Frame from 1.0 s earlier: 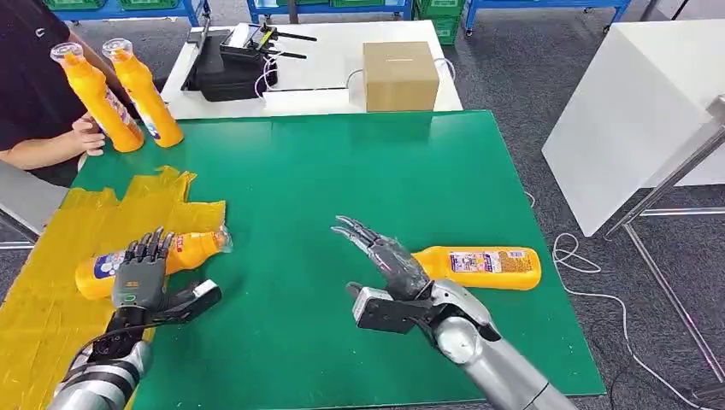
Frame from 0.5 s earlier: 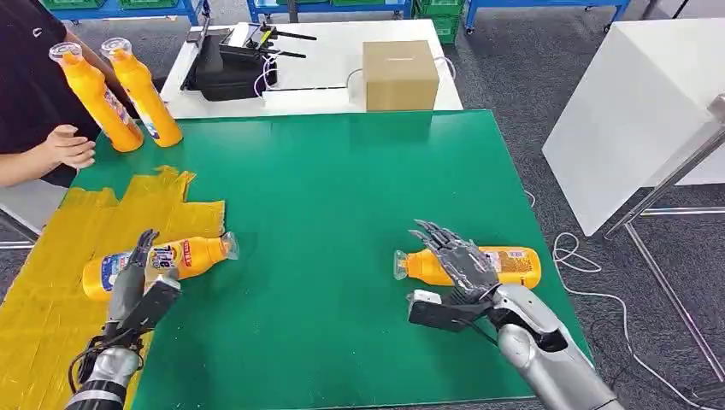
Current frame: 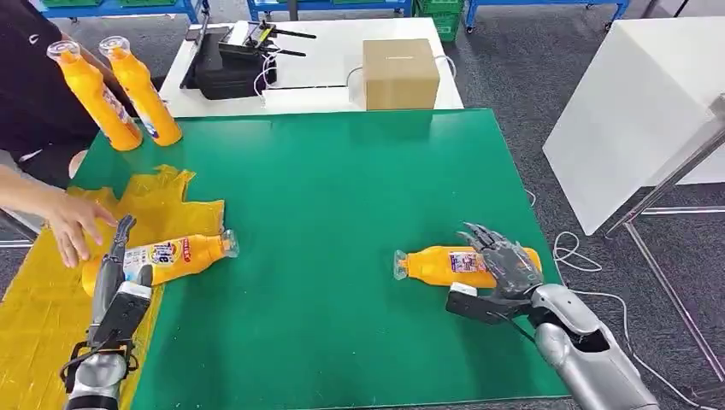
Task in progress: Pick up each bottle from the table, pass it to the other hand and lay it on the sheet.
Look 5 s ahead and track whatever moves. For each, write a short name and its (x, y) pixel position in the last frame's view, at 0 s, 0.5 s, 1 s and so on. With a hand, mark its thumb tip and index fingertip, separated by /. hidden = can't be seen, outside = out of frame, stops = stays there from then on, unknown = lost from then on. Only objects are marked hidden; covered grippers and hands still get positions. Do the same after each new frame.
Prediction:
orange juice bottle: (157, 262) (104, 189) (50, 117) (75, 103) (94, 99) (100, 97) stops
orange juice bottle: (470, 266) (470, 266) (470, 266) (464, 261) (450, 263) (387, 262) (294, 255) (247, 261) (235, 273) (228, 285) (203, 267)
orange juice bottle: (97, 97) (97, 97) (97, 97) (109, 97) (125, 94) (130, 92) stops
orange juice bottle: (143, 93) (143, 93) (143, 93) (146, 94) (157, 93) (163, 91) stops
left robot hand: (147, 267)/(131, 217) (141, 267)/(128, 216) (135, 267)/(125, 214) (138, 260)/(129, 205) (128, 263)/(138, 208) (158, 276)/(174, 225) (223, 293)/(229, 247) (269, 301)/(251, 231) (272, 304)/(248, 235) (265, 306)/(241, 248) (233, 285)/(197, 231)
right robot hand: (455, 290)/(466, 224) (472, 284)/(490, 225) (489, 277)/(515, 225) (476, 277)/(498, 235) (464, 280)/(481, 243) (413, 288)/(425, 240) (334, 297)/(343, 232) (293, 313)/(295, 243) (278, 325)/(272, 253) (268, 335)/(253, 261) (303, 327)/(317, 234)
human hand on the left: (116, 221)/(102, 242) (85, 181)/(89, 200) (54, 140)/(77, 157) (79, 128)/(100, 143) (98, 125)/(119, 142) outside outside outside outside outside outside

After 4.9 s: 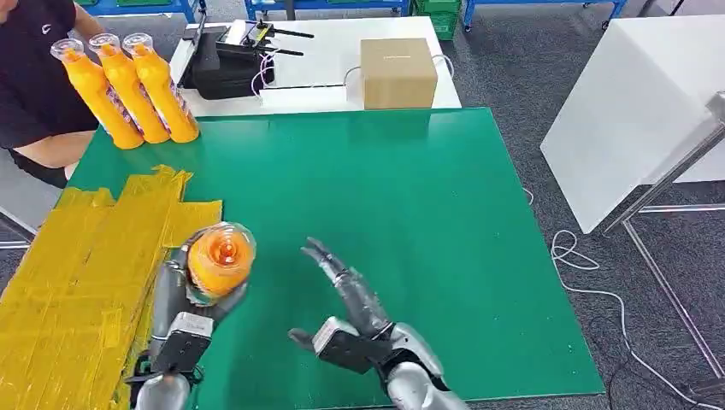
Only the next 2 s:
orange juice bottle: (215, 266) (153, 269) (130, 272) (136, 266) (137, 266)
left robot hand: (246, 285)/(205, 230) (180, 285)/(164, 235) (156, 288)/(144, 236) (154, 284)/(155, 231) (171, 273)/(169, 198)
right robot hand: (291, 333)/(309, 239) (349, 302)/(346, 216) (375, 286)/(362, 206) (378, 286)/(364, 206) (392, 290)/(394, 189)

